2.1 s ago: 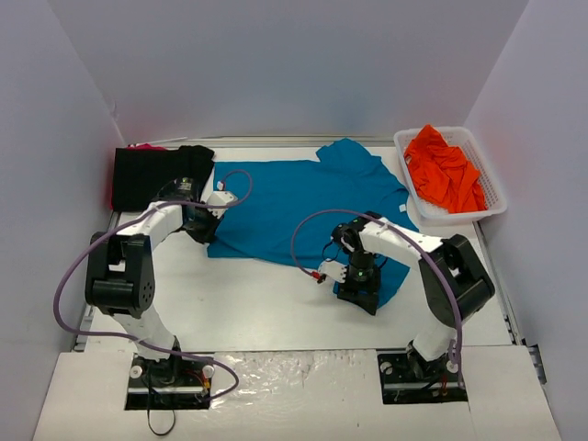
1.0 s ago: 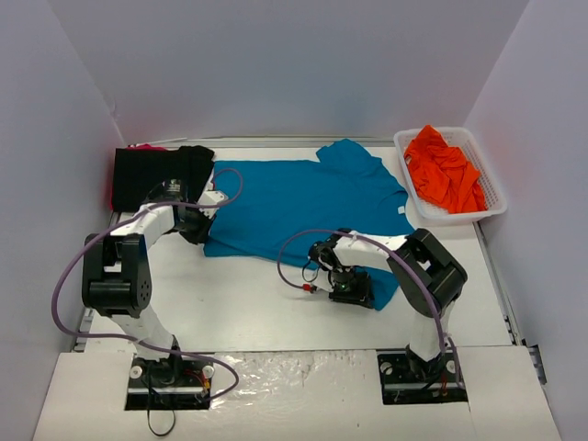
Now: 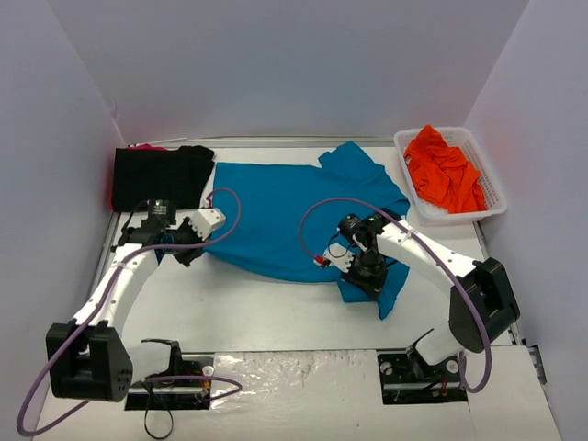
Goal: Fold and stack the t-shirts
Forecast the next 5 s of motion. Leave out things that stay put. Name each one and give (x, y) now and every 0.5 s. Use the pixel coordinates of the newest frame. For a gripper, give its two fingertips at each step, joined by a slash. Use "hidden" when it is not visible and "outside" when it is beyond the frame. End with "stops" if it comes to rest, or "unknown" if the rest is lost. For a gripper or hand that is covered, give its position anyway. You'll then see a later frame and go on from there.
robot's left gripper: (200, 255)/(200, 255) (194, 272)/(194, 272) (196, 265)/(196, 265) (202, 241)/(202, 241) (197, 240)/(206, 254) (192, 239)/(203, 255) (195, 245)/(206, 262) (196, 258)/(206, 276) (200, 262)/(206, 275) (207, 263)/(208, 263) (210, 264)/(210, 264)
robot's right gripper: (373, 300)/(373, 300) (377, 283)/(377, 283) (376, 237)/(376, 237) (368, 221)/(368, 221) (367, 218)/(367, 218) (364, 219)/(368, 212) (376, 207)/(385, 196) (393, 228)/(405, 214) (398, 236)/(411, 223) (410, 249)/(424, 236) (413, 279)/(425, 268)

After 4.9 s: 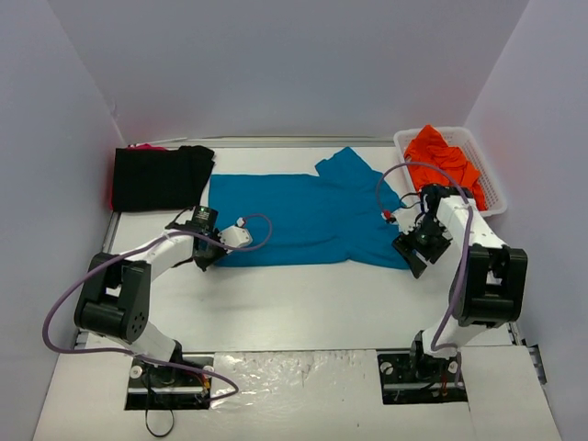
teal t-shirt: (311, 217) (311, 217) (311, 218) (311, 230) (309, 249) (308, 258) stops
robot's left gripper: (209, 263)/(209, 264) (211, 264)/(211, 264) (210, 264)/(210, 264) (202, 270)/(202, 270) (188, 288)/(188, 288) (186, 291)/(189, 302) (197, 218)/(205, 227) (205, 213)/(213, 217) (204, 209)/(214, 213) (209, 212)/(209, 212) (211, 212)/(211, 212)
robot's right gripper: (415, 277)/(427, 265) (404, 275)/(413, 267) (405, 272)/(405, 272) (413, 280)/(413, 280) (424, 295)/(424, 295) (424, 297)/(429, 291) (404, 220)/(410, 214) (366, 218)/(370, 212) (368, 218)/(373, 212) (367, 195)/(374, 190) (352, 188)/(360, 184)

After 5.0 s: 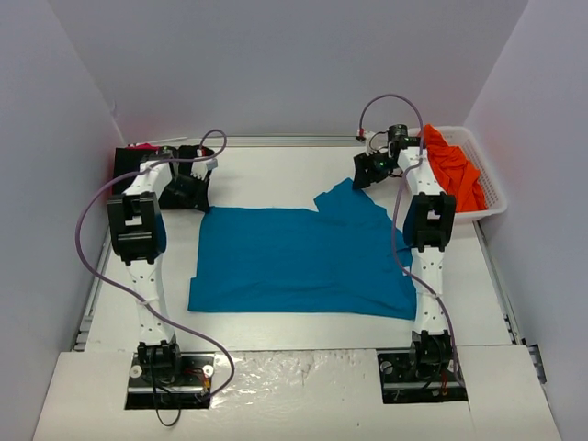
teal t-shirt: (308, 258) (308, 258) (309, 256) (310, 255) (310, 254) (311, 261) (311, 267) (309, 270) stops
robot's left gripper: (211, 212)/(211, 212) (213, 215)/(213, 215) (213, 216)/(213, 216) (208, 210)/(208, 210) (204, 213)/(204, 213) (199, 229)/(199, 229) (196, 249)/(196, 249) (195, 256)/(195, 256) (191, 258)/(197, 264) (191, 255)/(197, 262) (192, 262)/(199, 268)
robot's right gripper: (352, 188)/(360, 184) (342, 187)/(343, 186) (345, 183)/(345, 183) (360, 176)/(360, 176) (368, 179)/(368, 179) (375, 194)/(375, 194) (387, 220)/(387, 220) (389, 240)/(389, 240) (386, 260)/(390, 256) (380, 248)/(386, 242) (361, 260)/(364, 256)

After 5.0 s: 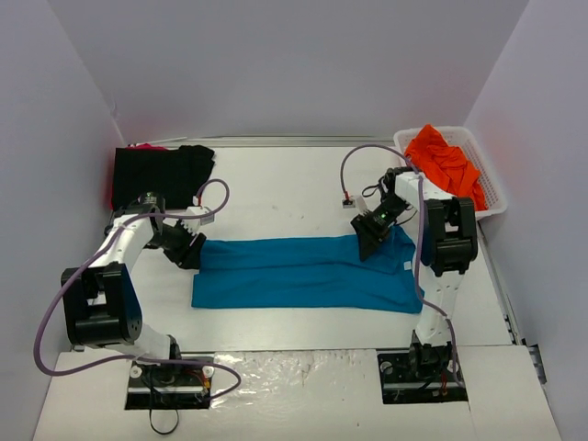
robot's right gripper: (361, 260)/(364, 256) (361, 258)/(365, 254) (361, 251)/(365, 247) (363, 250)/(368, 246) (366, 251)/(366, 251) (367, 238)/(367, 238) (361, 256)/(364, 253) (359, 250)/(363, 247) (360, 254)/(363, 251) stops

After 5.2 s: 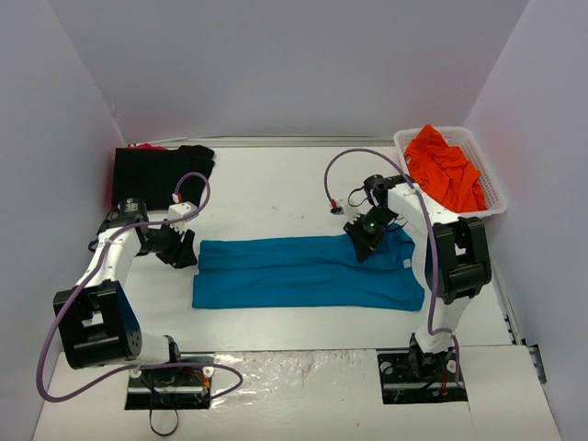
robot's right gripper: (358, 262)/(358, 262) (352, 280)/(353, 279) (346, 290)/(348, 285) (350, 297)/(353, 290) (353, 296)/(357, 288) (361, 257)/(361, 257) (358, 266)/(358, 266) (367, 281)/(367, 281) (372, 286)/(372, 286) (362, 271)/(362, 271) (368, 283)/(368, 283)

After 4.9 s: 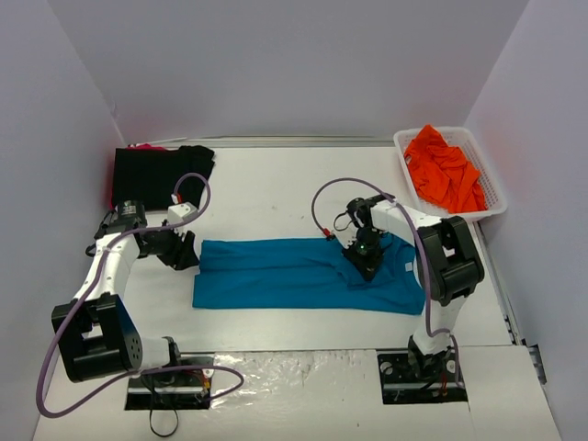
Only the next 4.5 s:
teal t-shirt: (311, 274) (311, 274) (311, 273) (311, 274) (311, 274) (312, 273) (313, 264) (297, 243) (266, 246) (266, 244)
robot's left gripper: (190, 257)/(198, 263) (191, 258)/(198, 265) (190, 259)/(199, 266) (190, 259)/(199, 266) (190, 259)/(200, 268) (183, 253)/(197, 264) (170, 243)/(188, 254) (150, 227)/(172, 237) stops
robot's right gripper: (367, 283)/(367, 283) (377, 291)/(377, 291) (369, 276)/(369, 276) (352, 290)/(352, 290) (361, 272)/(361, 272) (384, 282)/(384, 282) (388, 267)/(388, 267) (354, 193)/(354, 193) (307, 171)/(307, 171) (323, 158)/(323, 158)

